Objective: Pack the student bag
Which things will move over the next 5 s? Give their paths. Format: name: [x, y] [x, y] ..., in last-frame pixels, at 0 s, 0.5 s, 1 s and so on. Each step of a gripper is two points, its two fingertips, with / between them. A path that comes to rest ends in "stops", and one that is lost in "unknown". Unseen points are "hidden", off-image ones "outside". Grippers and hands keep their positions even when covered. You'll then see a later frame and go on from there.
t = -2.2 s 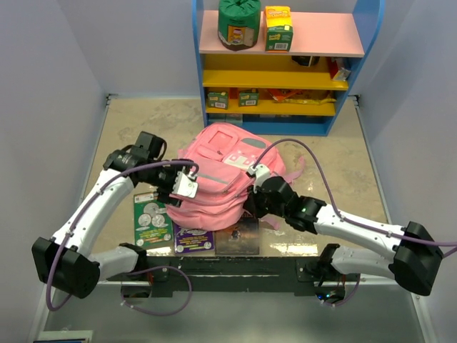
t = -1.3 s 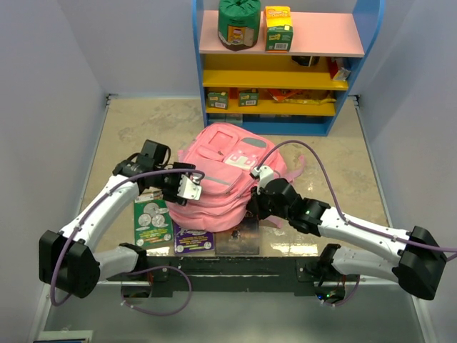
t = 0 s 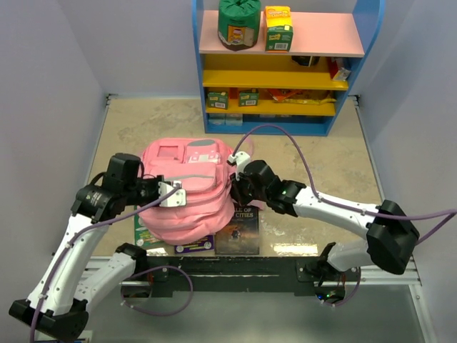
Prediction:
pink backpack: [187, 189] [204, 179] [204, 181] [198, 180] [191, 181] [176, 183] [184, 182] [182, 177] [182, 176] stops
robot's left gripper: [169, 191]/[169, 192] [174, 184]/[174, 185] [179, 178]/[179, 178] [171, 172]/[172, 173] [169, 166]/[170, 167] [162, 176]/[163, 176] [164, 174]/[164, 174] [175, 179]/[175, 179] [181, 183]/[182, 184] [182, 178]/[182, 178] [175, 180]/[176, 180]
robot's right gripper: [230, 193]/[230, 193] [236, 202]/[236, 202] [240, 207]/[240, 207] [231, 212]/[231, 212] [230, 201]/[230, 201] [229, 193]/[229, 193] [225, 214]/[225, 213] [235, 193]/[235, 193] [229, 198]/[229, 197] [226, 201]/[226, 201] [211, 217]/[211, 217]

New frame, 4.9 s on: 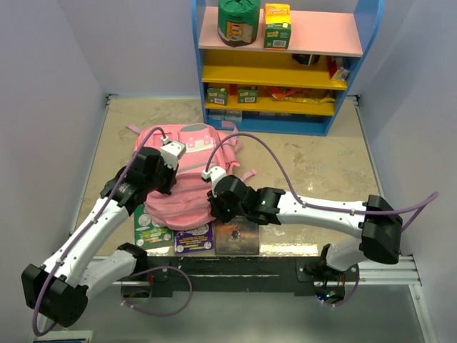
pink backpack: [185, 176] [190, 174] [191, 172] [190, 172] [188, 172] [180, 170] [173, 170] [175, 162] stops
robot's left gripper: [175, 180]/[175, 180] [175, 174]/[176, 174] [175, 169]/[176, 169] [173, 169]/[174, 169] [170, 167]/[171, 167] [164, 166]/[164, 166] [172, 168]/[172, 168] [182, 156]/[183, 157] [186, 163]/[186, 163] [182, 164]/[182, 164] [180, 166]/[181, 167]
robot's right gripper: [212, 214]/[212, 214] [214, 214]/[214, 214] [215, 207]/[216, 206] [211, 206]/[211, 206] [210, 210]/[211, 210] [220, 191]/[220, 191] [224, 176]/[224, 176] [228, 168]/[229, 168] [224, 169]/[224, 169] [209, 174]/[210, 174] [213, 183]/[213, 183]

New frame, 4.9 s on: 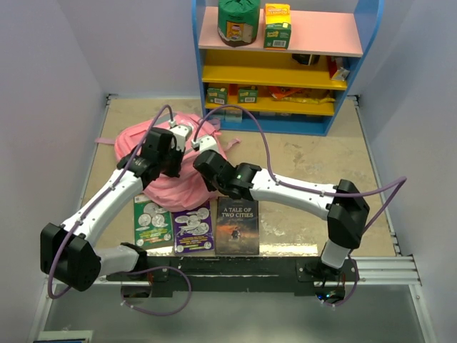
pink backpack: [172, 161] [176, 164] [180, 165] stops
robot's left gripper: [180, 167]/[181, 167] [184, 167]/[185, 168] [187, 161]/[187, 161] [184, 160]/[184, 160] [178, 159]/[179, 160] [176, 161]/[177, 162] [176, 161]/[177, 161] [176, 161]/[176, 161] [178, 161]/[179, 162] [182, 161]/[182, 161] [182, 158]/[182, 158]
robot's right gripper: [208, 179]/[208, 178] [223, 189]/[223, 189] [221, 191]/[234, 183] [240, 174]/[243, 172] [224, 181]/[238, 166] [220, 183]/[224, 176] [224, 183]/[224, 182] [216, 189]/[216, 188] [188, 205]/[188, 204] [177, 212]/[177, 212] [154, 207]/[154, 207]

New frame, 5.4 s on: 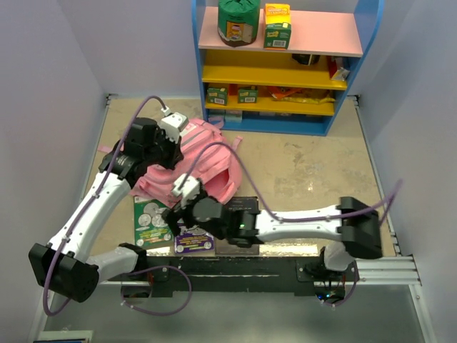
dark book A Tale of Two Cities: [237, 226] [237, 226] [235, 226] [225, 225] [234, 220] [257, 205] [272, 200] [274, 200] [270, 199] [264, 197] [245, 197]
purple book: [193, 227] [193, 227] [191, 227] [185, 227] stops
robot's right gripper: [163, 215]/[184, 194] [233, 217]/[256, 211] [239, 227]/[261, 224] [241, 221]/[242, 221] [251, 213]/[252, 213] [260, 186]/[261, 187] [253, 157]/[263, 158] [271, 181]/[294, 186] [273, 188]/[295, 195] [264, 187]/[283, 195] [245, 190]/[245, 190]

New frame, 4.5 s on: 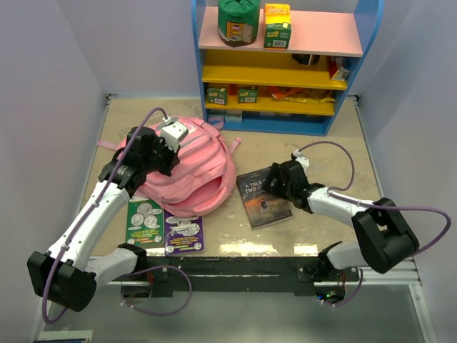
pink backpack: [181, 166] [180, 166] [179, 165] [179, 165] [179, 165] [179, 165] [179, 165] [179, 165] [179, 165] [177, 165] [169, 162]
dark book A Tale of Two Cities: [264, 197] [244, 197] [231, 196] [228, 195] [228, 195] [228, 195] [228, 196] [227, 195] [224, 194] [219, 194] [208, 191]
purple book: [184, 227] [184, 227] [184, 227] [184, 227] [184, 227] [184, 227] [184, 227] [184, 227] [181, 227] [174, 227] [166, 226]
green book: [145, 221] [145, 221] [145, 221] [145, 221] [145, 221] [145, 221] [145, 221] [145, 221] [142, 221] [136, 221] [127, 222]
robot's right gripper: [262, 187]/[281, 194] [244, 190]/[244, 190] [251, 197]/[251, 197] [247, 196]/[261, 201] [246, 191]/[258, 196] [241, 190]/[251, 195] [240, 191]/[251, 195] [238, 187]/[247, 190] [235, 188]/[243, 191] [236, 191]/[240, 192] [226, 189]/[226, 189]

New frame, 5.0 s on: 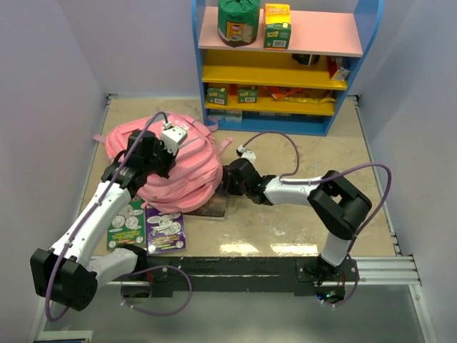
dark book A Tale of Two Cities: [207, 191] [237, 199] [254, 202] [242, 198] [234, 198] [234, 198] [231, 201] [229, 204] [236, 204] [243, 204] [246, 204]
robot's left gripper: [175, 162]/[175, 163] [168, 157]/[169, 157] [163, 151]/[163, 151] [163, 151]/[164, 151] [163, 153]/[164, 153] [164, 153]/[164, 154] [164, 153]/[165, 154] [164, 154]/[165, 154] [164, 154]/[165, 155] [158, 134]/[179, 148] [220, 193]/[227, 205]
robot's right gripper: [225, 188]/[225, 188] [230, 182]/[230, 182] [240, 175]/[240, 175] [221, 130]/[221, 130] [228, 164]/[251, 167] [242, 191]/[265, 194] [240, 187]/[240, 187] [250, 190]/[250, 190] [241, 155]/[241, 155] [251, 171]/[266, 174] [255, 189]/[272, 194]

